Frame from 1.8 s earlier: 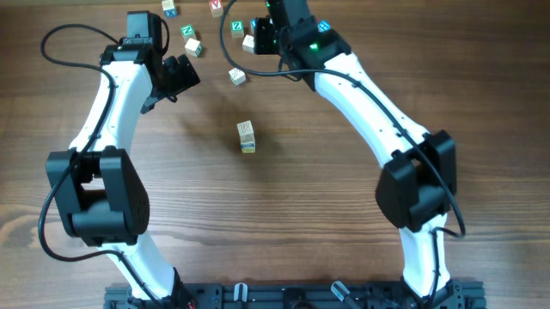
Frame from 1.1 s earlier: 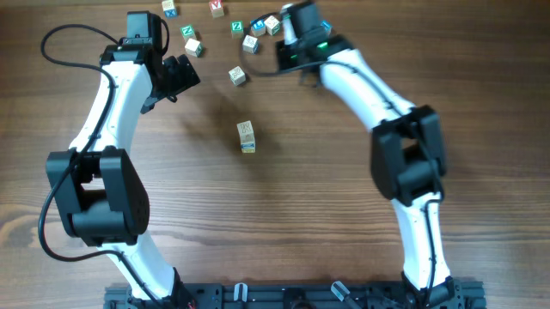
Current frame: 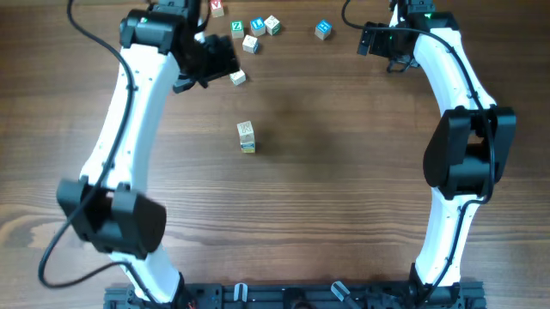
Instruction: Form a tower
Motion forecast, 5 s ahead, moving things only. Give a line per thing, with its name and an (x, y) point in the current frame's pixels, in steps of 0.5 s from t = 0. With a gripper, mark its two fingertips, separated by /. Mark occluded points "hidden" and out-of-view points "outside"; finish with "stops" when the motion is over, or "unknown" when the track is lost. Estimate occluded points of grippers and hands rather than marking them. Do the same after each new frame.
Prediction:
robot's left gripper: (198, 79)/(237, 66) (228, 124)/(269, 120) (233, 139)/(266, 135) (240, 138)/(260, 135) (244, 138)/(256, 136) (232, 139)/(267, 135) (225, 68)/(242, 63) (226, 60)/(247, 56) (228, 69)/(249, 69) (225, 77)/(241, 76) (227, 75)/(240, 74)

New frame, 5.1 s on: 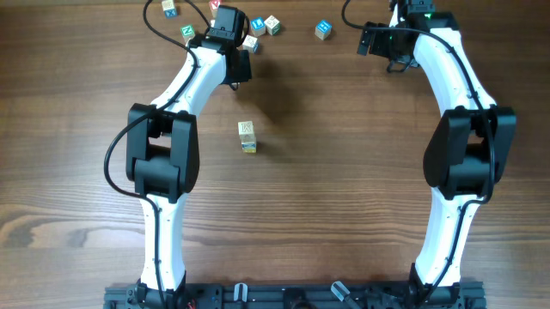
robot's left gripper: (227, 74)/(240, 72) (226, 74)/(241, 72) (226, 75)/(242, 73) (227, 76)/(241, 75) (229, 75)/(239, 74) (216, 69)/(227, 67) (242, 126)/(253, 125) (239, 127)/(257, 125) (240, 127)/(255, 125) (241, 128)/(254, 126) (227, 129)/(267, 124)

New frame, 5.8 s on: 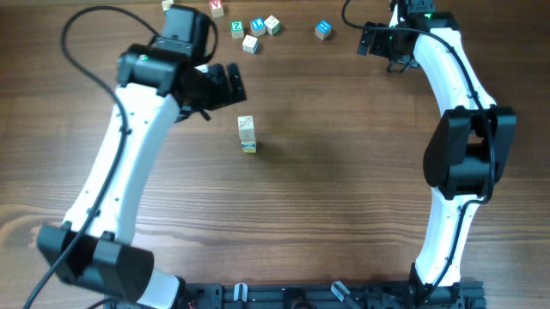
robot's left gripper: (196, 106)/(241, 93) (231, 130)/(264, 127) (236, 130)/(260, 129) (242, 130)/(259, 129) (234, 131)/(266, 129) (240, 136)/(262, 135) (238, 136)/(263, 134) (234, 136)/(256, 136) (229, 136)/(261, 135) (194, 90)/(237, 80) (185, 90)/(227, 79)

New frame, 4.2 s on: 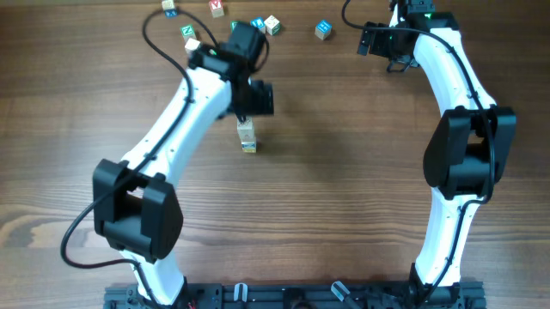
robot's left gripper: (228, 113)/(265, 110) (185, 90)/(227, 79) (184, 90)/(227, 78) (49, 117)/(111, 91) (75, 127)/(126, 107) (91, 139)/(144, 133) (102, 148)/(150, 142) (110, 155)/(154, 148) (133, 170)/(171, 159) stops
robot's right gripper: (363, 45)/(399, 54) (363, 45)/(399, 54) (363, 45)/(399, 54) (363, 45)/(399, 54) (363, 45)/(399, 54) (363, 45)/(399, 54) (363, 45)/(399, 54) (363, 45)/(399, 54) (363, 45)/(399, 54) (363, 45)/(399, 54) (368, 31)/(406, 40)

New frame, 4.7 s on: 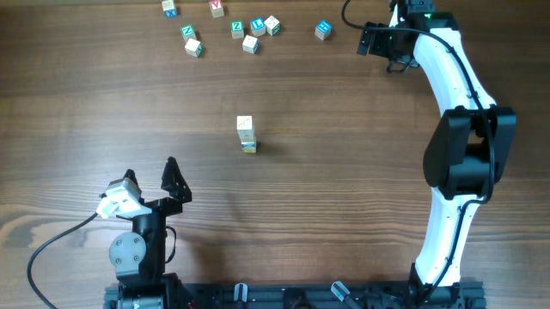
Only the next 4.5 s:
robot's right gripper: (363, 45)/(399, 54) outside outside (356, 90)/(395, 77) (353, 146)/(390, 131) (364, 165)/(403, 154) (373, 167)/(414, 159) (381, 163)/(427, 154) stops

